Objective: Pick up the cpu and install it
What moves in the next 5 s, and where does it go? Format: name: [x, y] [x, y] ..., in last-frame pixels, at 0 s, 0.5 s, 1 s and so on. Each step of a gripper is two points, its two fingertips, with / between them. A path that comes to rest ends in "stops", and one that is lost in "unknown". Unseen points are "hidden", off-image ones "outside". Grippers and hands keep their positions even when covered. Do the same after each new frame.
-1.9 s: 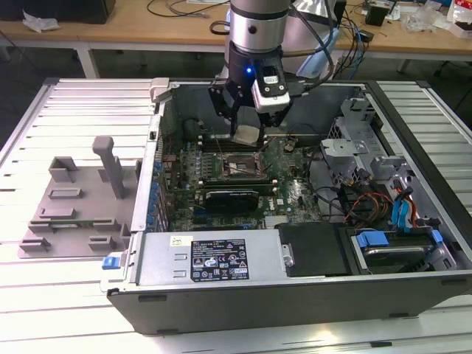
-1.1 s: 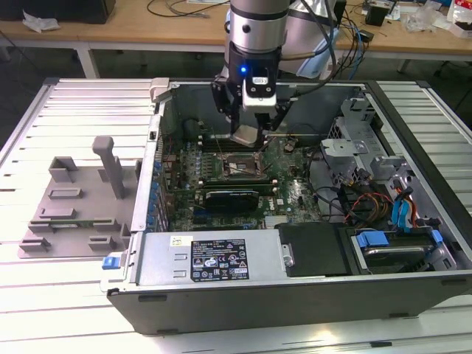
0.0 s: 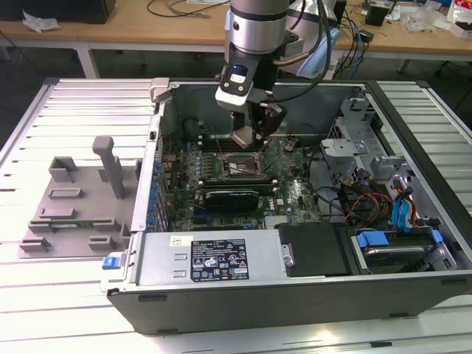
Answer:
square silver CPU: [244, 136] [244, 137] [244, 137] [244, 138] [244, 140] [244, 141] [243, 143] [243, 145] [244, 147] [244, 150] [243, 152]
gripper: [255, 147]/[240, 133] [254, 148]/[241, 133] [251, 149]/[243, 133] [249, 150]/[245, 134] [249, 152]/[245, 135] [249, 152]/[245, 136] [248, 155]/[244, 139] [248, 156]/[244, 140] [248, 159]/[245, 143] [250, 162]/[245, 146] [248, 162]/[244, 147]

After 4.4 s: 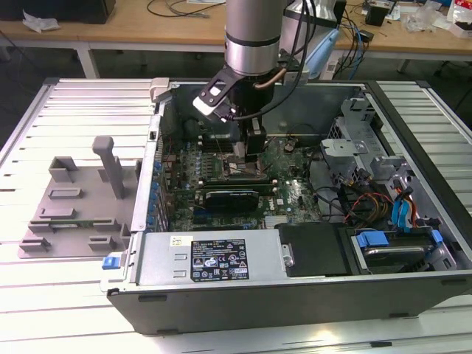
square silver CPU: [244, 150] [243, 151] [243, 153] [242, 155] [241, 156] [241, 158] [240, 159] stops
gripper: [250, 162]/[246, 146] [248, 162]/[244, 146] [247, 165]/[243, 149] [246, 166]/[242, 150] [245, 167]/[242, 152] [244, 169]/[241, 154] [244, 170]/[241, 155] stops

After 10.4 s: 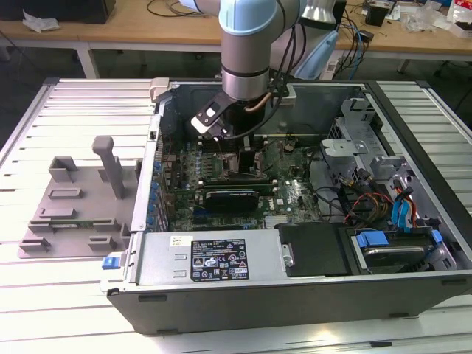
gripper: [244, 172]/[241, 155] [244, 170]/[242, 157] [243, 166]/[242, 163] [243, 164]/[243, 164] [243, 165]/[243, 165] [242, 166]/[242, 165] [243, 165]/[243, 165] [243, 162]/[243, 162] [244, 155]/[244, 155] stops

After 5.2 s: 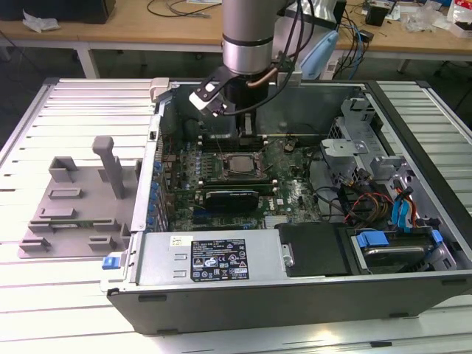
gripper: [244, 150]/[244, 150] [244, 146]/[244, 146] [242, 146]/[242, 146] [242, 145]/[242, 145] [245, 145]/[245, 145] [245, 143]/[245, 143] [246, 143]/[246, 143] [248, 142]/[248, 142] [250, 142]/[249, 141] [252, 141]/[252, 141] [257, 141]/[257, 141]

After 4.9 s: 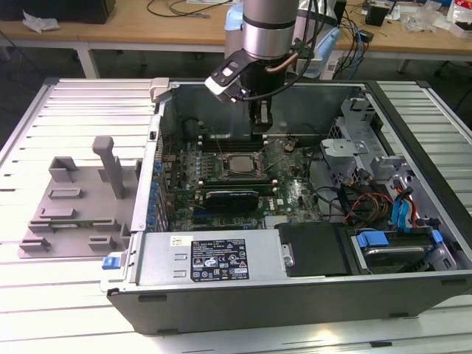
gripper: [256, 141]/[256, 141] [263, 141]/[263, 141] [272, 141]/[272, 141] [277, 141]/[277, 141] [283, 141]/[283, 141] [289, 141]/[289, 141] [292, 143]/[292, 143] [292, 145]/[291, 145] [289, 149]/[289, 148] [289, 150]/[289, 150] [284, 151]/[284, 150]

